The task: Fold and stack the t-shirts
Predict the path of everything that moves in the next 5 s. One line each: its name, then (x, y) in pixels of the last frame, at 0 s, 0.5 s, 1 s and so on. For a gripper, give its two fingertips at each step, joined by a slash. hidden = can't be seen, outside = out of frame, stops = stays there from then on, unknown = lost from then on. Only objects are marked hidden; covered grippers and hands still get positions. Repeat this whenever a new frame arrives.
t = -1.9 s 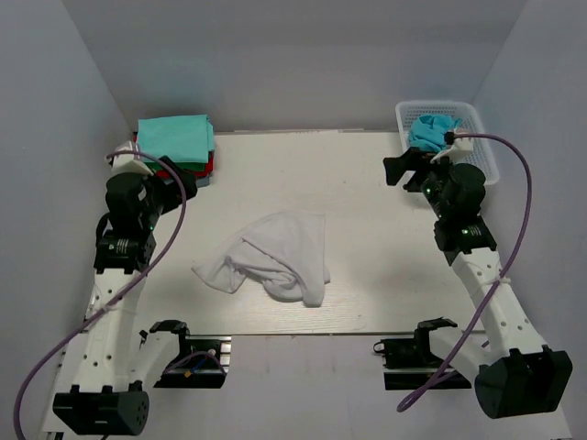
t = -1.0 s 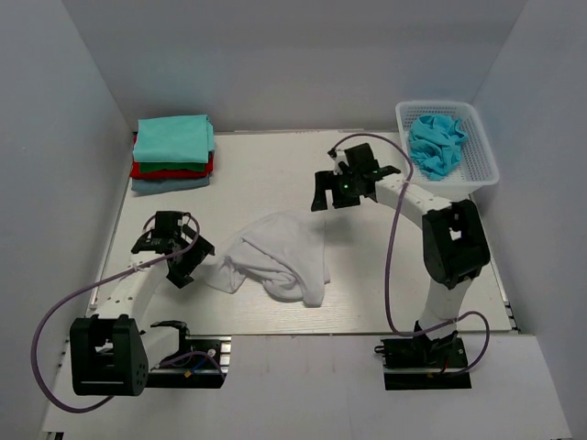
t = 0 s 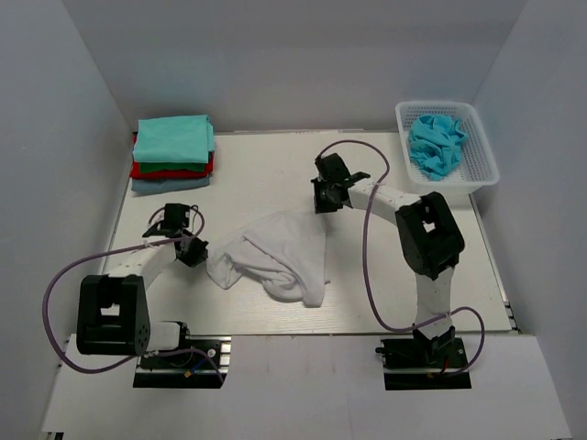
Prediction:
white t-shirt: (275, 257) (269, 203) (268, 188) (274, 211) (283, 236) (287, 245) (289, 239) (297, 228) (296, 218) stops
robot's left gripper: (205, 256)/(205, 256) (162, 155)/(162, 155) (110, 126)/(110, 126) (137, 86)/(137, 86) (216, 150)/(228, 142) (216, 163)/(238, 150) (226, 251)/(250, 237) (236, 200)/(260, 191) (260, 161)/(282, 154) (218, 206)/(245, 193) (206, 310)/(224, 295)
robot's right gripper: (318, 210)/(318, 210) (364, 133)/(364, 133) (433, 119)/(433, 119) (432, 101)/(432, 101) (366, 156)/(371, 155) (340, 159)/(365, 157) (331, 185)/(354, 185) (347, 219)/(372, 222) (339, 249)/(365, 251) (359, 243)/(387, 250) (374, 270)/(401, 284)

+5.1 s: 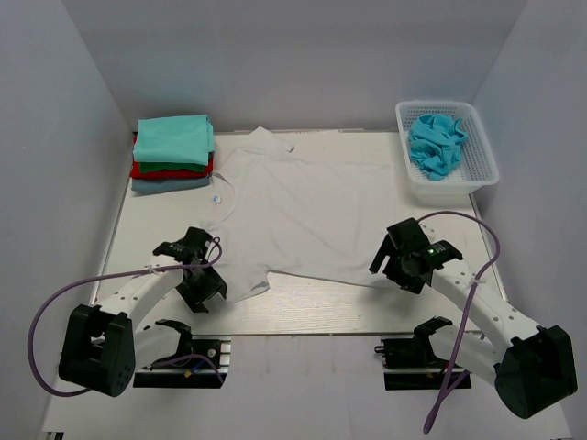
white t-shirt: (295, 217) (295, 217) (296, 216) (298, 208) (299, 196) (299, 193) (298, 204) (295, 244) (293, 249) stops
robot's left gripper: (207, 310)/(223, 297) (223, 300)/(223, 300) (226, 280)/(226, 280) (238, 223)/(238, 223) (237, 182)/(237, 182) (228, 175)/(252, 163) (228, 220)/(251, 207) (207, 288)/(232, 270) (207, 200)/(232, 184) (219, 185)/(240, 176) (234, 180)/(234, 180)
robot's right gripper: (375, 271)/(401, 285) (376, 278)/(399, 291) (384, 280)/(384, 280) (380, 243)/(380, 243) (390, 216)/(390, 216) (376, 205)/(401, 217) (360, 221)/(385, 231) (359, 262)/(384, 271) (361, 203)/(388, 211) (367, 187)/(393, 194) (369, 193)/(390, 198)

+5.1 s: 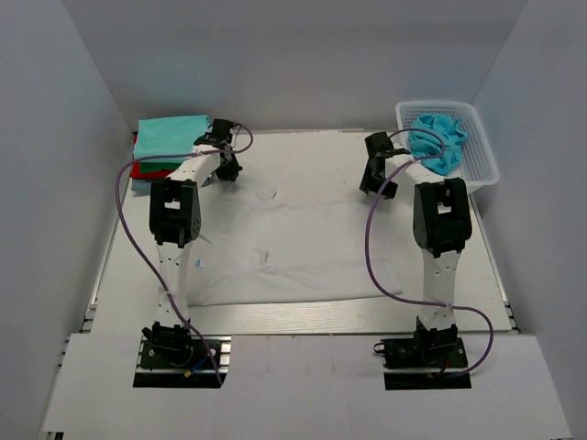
white t-shirt: (293, 248) (293, 249) (294, 259) (294, 267) (296, 262) (303, 243) (307, 230) (307, 230) (307, 230) (307, 230) (307, 225)
robot's left gripper: (234, 180)/(234, 180) (230, 189)/(230, 189) (217, 230)/(217, 230) (199, 282)/(221, 260) (215, 271)/(237, 252) (254, 172)/(274, 159) (304, 160)/(323, 150) (261, 183)/(286, 172) (247, 305)/(272, 293) (263, 322)/(276, 318) (273, 310)/(273, 310)
robot's right gripper: (370, 193)/(386, 197) (379, 198)/(379, 198) (386, 218)/(386, 218) (382, 239)/(409, 250) (353, 237)/(379, 243) (317, 284)/(340, 279) (297, 308)/(316, 296) (315, 296)/(340, 291) (328, 308)/(352, 309) (333, 309)/(349, 310) (338, 316)/(338, 316)

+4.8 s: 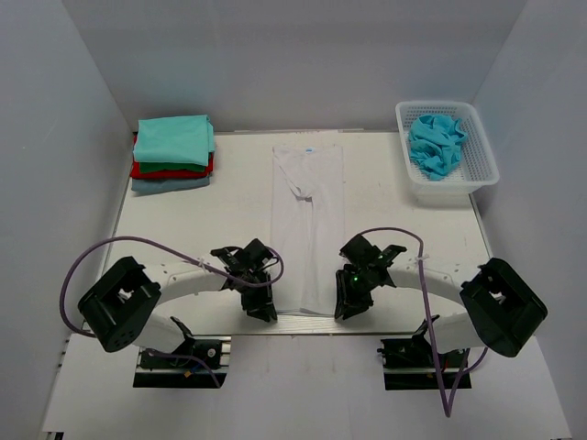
white t-shirt: (307, 230) (307, 217) (308, 201) (308, 194) (309, 192) (309, 192) (309, 192) (310, 192) (311, 192) (299, 195) (296, 199)
robot's left gripper: (269, 319)/(276, 317) (276, 290)/(276, 290) (282, 227)/(282, 227) (283, 197)/(283, 197) (269, 191)/(289, 183) (257, 218)/(281, 209) (267, 180)/(290, 175) (282, 187)/(290, 185) (288, 187)/(288, 187) (281, 169)/(281, 169) (272, 187)/(272, 187)
robot's right gripper: (335, 316)/(342, 316) (334, 290)/(334, 290) (335, 221)/(335, 221) (338, 191)/(338, 191) (334, 186)/(350, 190) (332, 198)/(355, 204) (334, 188)/(357, 194) (338, 183)/(358, 188) (344, 187)/(344, 187) (345, 172)/(345, 172) (334, 178)/(334, 178)

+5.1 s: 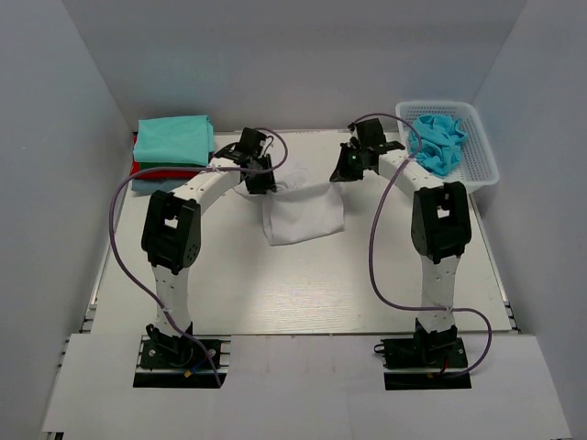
white t-shirt: (295, 200) (293, 198) (290, 198) (292, 219) (305, 229) (305, 229) (303, 229) (299, 229) (296, 229) (294, 224) (293, 221)
robot's left gripper: (265, 192)/(275, 189) (247, 218)/(273, 209) (275, 228)/(299, 218) (234, 257)/(260, 242) (251, 234)/(277, 226) (267, 223)/(286, 219) (280, 218)/(280, 218) (270, 215)/(270, 215) (262, 221)/(262, 221) (256, 211)/(256, 211) (243, 204)/(268, 195)
robot's right gripper: (332, 179)/(332, 179) (323, 190)/(346, 195) (304, 213)/(325, 215) (297, 251)/(318, 249) (305, 231)/(330, 231) (334, 230)/(360, 234) (333, 230)/(333, 230) (320, 226)/(320, 226) (314, 226)/(314, 226) (321, 212)/(321, 212) (313, 205)/(316, 204)

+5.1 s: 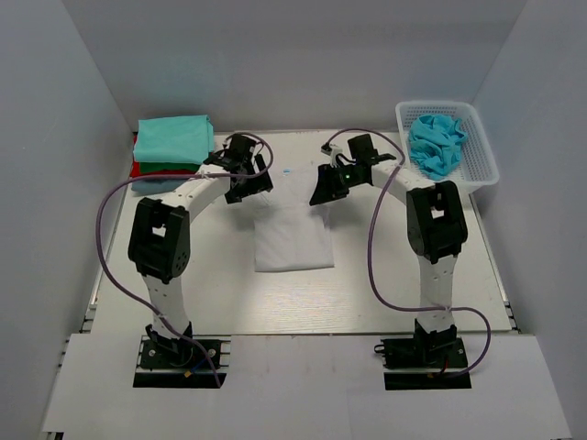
robot's left gripper: (242, 200)/(267, 190) (242, 194)/(269, 185) (261, 214)/(285, 206) (261, 210)/(285, 202) (244, 235)/(269, 225) (258, 265)/(270, 261) (264, 266)/(264, 266) (271, 238)/(271, 238) (267, 213)/(267, 213) (263, 197)/(263, 197) (244, 194)/(265, 178)
robot's right gripper: (310, 203)/(317, 202) (319, 200)/(332, 198) (309, 207)/(311, 207) (316, 209)/(318, 209) (323, 243)/(342, 243) (320, 258)/(332, 260) (332, 265)/(332, 265) (336, 232)/(336, 232) (334, 198)/(334, 198) (329, 180)/(329, 180) (309, 167)/(325, 175)

